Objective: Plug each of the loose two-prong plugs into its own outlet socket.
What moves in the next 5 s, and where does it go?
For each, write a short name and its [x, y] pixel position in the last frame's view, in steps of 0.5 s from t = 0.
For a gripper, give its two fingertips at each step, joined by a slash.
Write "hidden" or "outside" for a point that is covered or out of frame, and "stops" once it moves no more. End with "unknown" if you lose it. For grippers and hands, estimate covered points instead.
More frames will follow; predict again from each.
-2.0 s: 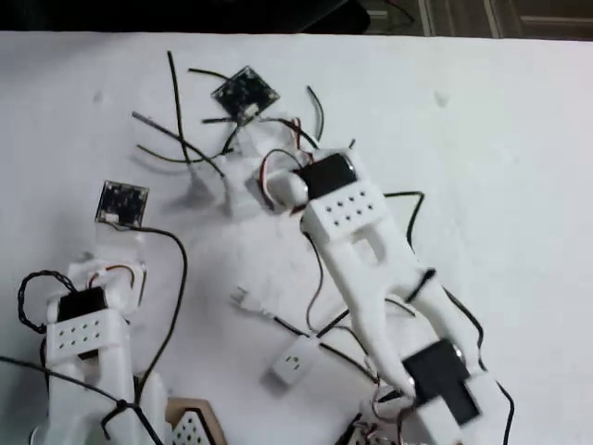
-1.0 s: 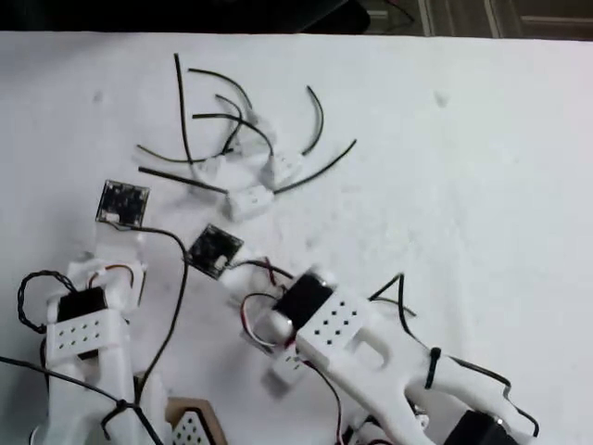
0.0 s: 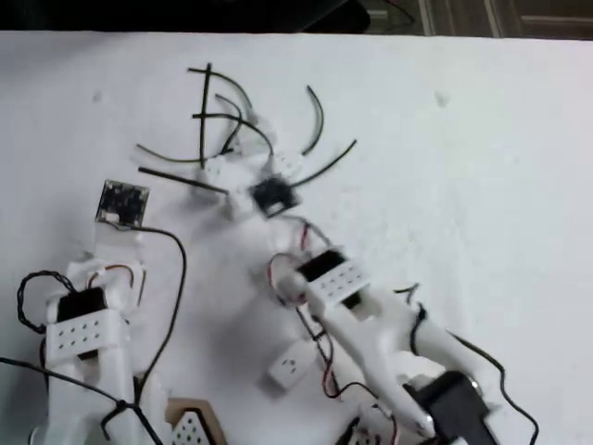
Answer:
white two-prong plug with black cord: [290, 292] [342, 258] [373, 255] [371, 253] [373, 249] [367, 256] [366, 250] [369, 249] [371, 257] [360, 273] [359, 271]
white outlet socket with black cord: [295, 362] [293, 354] [292, 351] [292, 351] [292, 351] [292, 351] [289, 346] [275, 324] stops
right gripper: [283, 296]/[296, 287] [336, 257]/[350, 258] [367, 251]/[381, 256] [367, 254]/[378, 251] [375, 261]/[378, 245] [367, 265]/[370, 247] [366, 259]/[370, 241] [368, 257]/[372, 240] [369, 268]/[375, 249] [359, 283]/[367, 261] [357, 281]/[365, 261]

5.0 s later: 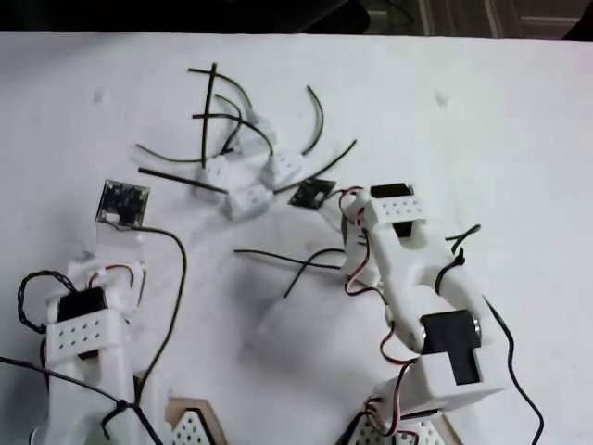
white two-prong plug with black cord: [359, 271] [359, 271] [359, 271] [359, 273] [362, 271] [355, 261] [333, 240] [283, 263] [262, 284] [262, 290] [264, 296]
left gripper: [113, 276]/[124, 276] [113, 276]/[124, 276] [113, 276]/[124, 276] [113, 276]/[124, 276] [113, 276]/[124, 276] [120, 262]/[131, 263] [139, 228]/[148, 229] [153, 215]/[158, 215] [217, 239]/[225, 241] [245, 262]/[253, 275] [248, 262]/[255, 276]
right gripper: [357, 281]/[365, 261] [357, 279]/[363, 262] [357, 279]/[363, 262] [357, 281]/[363, 265] [360, 279]/[367, 263] [349, 270]/[361, 255] [320, 250]/[339, 236] [271, 262]/[284, 250] [246, 283]/[262, 270] [249, 292]/[265, 278] [248, 297]/[264, 284]

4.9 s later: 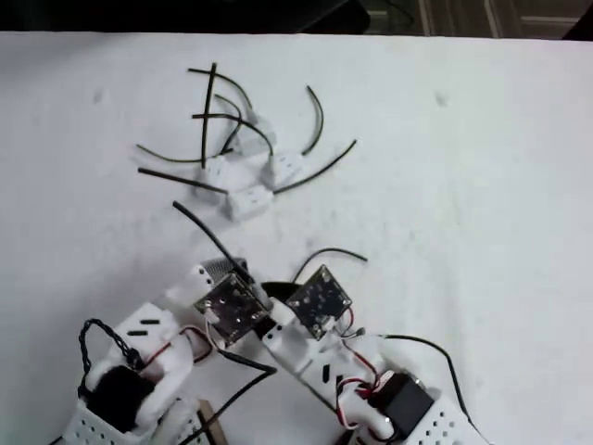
white two-prong plug with black cord: [261, 295] [272, 302] [332, 252] [357, 244] [382, 235] [397, 230] stops
white outlet socket with black cord: hidden hidden [271, 321] [270, 320] [269, 319] [269, 319] hidden hidden [256, 297] stops
left gripper: [245, 260]/[252, 276] [262, 270]/[265, 274] [233, 252]/[246, 264] [239, 266]/[253, 283] [246, 279]/[261, 302] [252, 291]/[269, 318] [256, 300]/[277, 328] [259, 310]/[281, 341] [242, 282]/[255, 305] [235, 280]/[245, 304] [234, 284]/[243, 311]
right gripper: [247, 296]/[263, 283] [252, 300]/[267, 287] [309, 247]/[325, 242] [338, 237]/[353, 235] [366, 227]/[382, 228] [383, 222]/[398, 223] stops

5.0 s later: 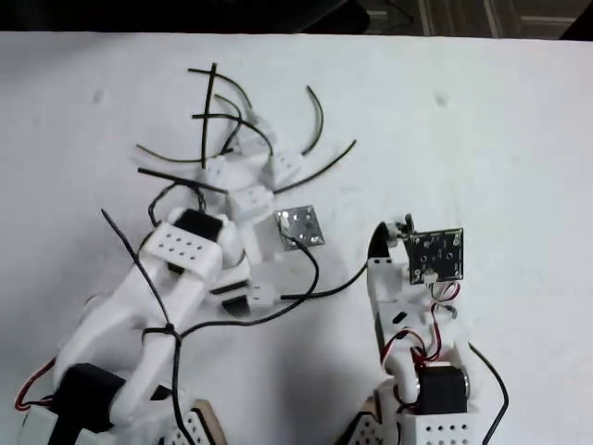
white two-prong plug with black cord: [397, 230] [397, 230] [397, 230] [397, 230] [396, 232] [321, 257] [273, 266] [273, 262] [275, 265] [278, 270] [275, 270]
white outlet socket with black cord: [256, 297] [256, 297] [271, 276] [285, 266] [279, 268] [279, 268] hidden hidden [286, 268] [292, 269] [291, 269]
left gripper: [234, 284]/[243, 311] [251, 286]/[259, 314] [264, 265]/[279, 291] [268, 249]/[286, 273] [222, 219]/[239, 240] [127, 261]/[151, 266] [132, 283]/[156, 288] [125, 286]/[147, 291] stops
right gripper: [383, 222]/[398, 223] [383, 222]/[398, 223] [383, 222]/[398, 223] [383, 222]/[398, 224] [382, 224]/[397, 225] [305, 261]/[321, 254] [257, 267]/[272, 259] [256, 259]/[271, 252] [258, 264]/[273, 256] [262, 270]/[276, 262] [261, 275]/[276, 265]

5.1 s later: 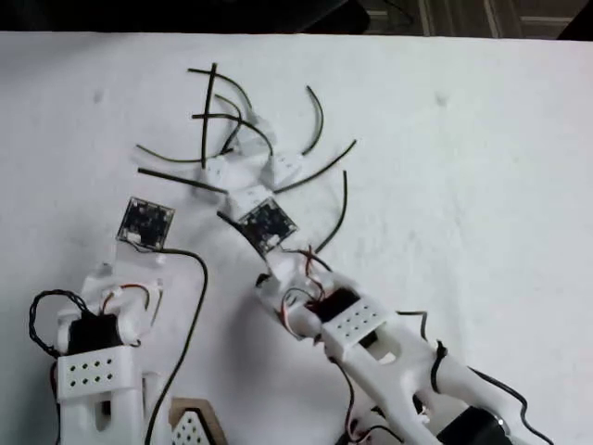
white two-prong plug with black cord: [274, 270] [273, 269] [284, 277] [289, 274] [298, 233] [311, 153] [304, 142] [303, 135] stops
white outlet socket with black cord: [291, 269] [289, 269] [298, 272] [304, 263] [316, 226] [331, 150] [322, 148] [307, 148] stops
left gripper: [123, 286]/[145, 291] [123, 286]/[145, 291] [125, 288]/[147, 293] [125, 288]/[147, 293] [125, 288]/[147, 293] [125, 288]/[147, 293] [125, 288]/[147, 293] [125, 288]/[147, 293] [126, 287]/[148, 292] [131, 282]/[150, 287] [152, 284]/[165, 289]
right gripper: [261, 275]/[275, 265] [261, 277]/[275, 266] [268, 286]/[281, 274] [274, 280]/[287, 269] [283, 236]/[297, 226] [295, 150]/[310, 144] [287, 151]/[308, 140] [283, 178]/[304, 168] [311, 255]/[327, 250] [324, 281]/[338, 278] [347, 302]/[358, 300]

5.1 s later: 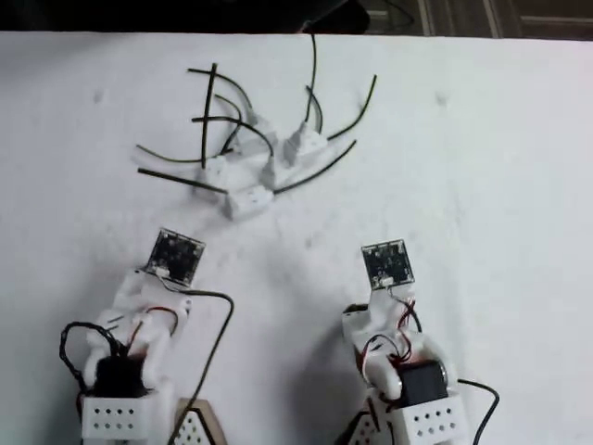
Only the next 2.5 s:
left gripper: [157, 285]/[169, 289] [155, 298]/[166, 302] [149, 302]/[160, 306] stops
right gripper: [352, 306]/[362, 304] [376, 308]/[386, 308] [386, 307]/[397, 308] stops

